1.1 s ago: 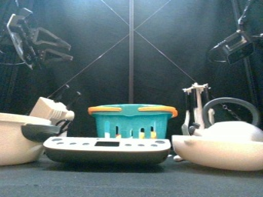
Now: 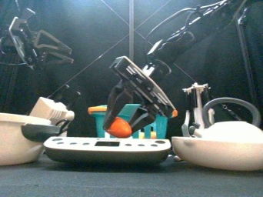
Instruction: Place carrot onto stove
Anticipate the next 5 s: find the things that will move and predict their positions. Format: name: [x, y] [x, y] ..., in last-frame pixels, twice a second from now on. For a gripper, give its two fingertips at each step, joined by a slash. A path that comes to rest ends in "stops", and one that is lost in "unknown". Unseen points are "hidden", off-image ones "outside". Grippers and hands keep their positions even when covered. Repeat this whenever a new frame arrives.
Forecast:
orange toy carrot: [118, 127] [117, 130] [119, 130] [120, 129] [122, 129] [124, 129] [122, 129] [124, 129] [125, 129] [122, 129] [120, 129]
white and grey toy stove: [107, 151] [112, 151] stops
robot's right gripper: [111, 118]/[131, 132] [108, 114]/[132, 130] [102, 91]/[122, 107] [98, 112]/[104, 115] [105, 118]/[110, 121] [102, 115]/[107, 118] [119, 93]/[124, 97] [145, 111]/[150, 114] [145, 123]/[150, 125] [130, 118]/[135, 121] [140, 117]/[145, 120]

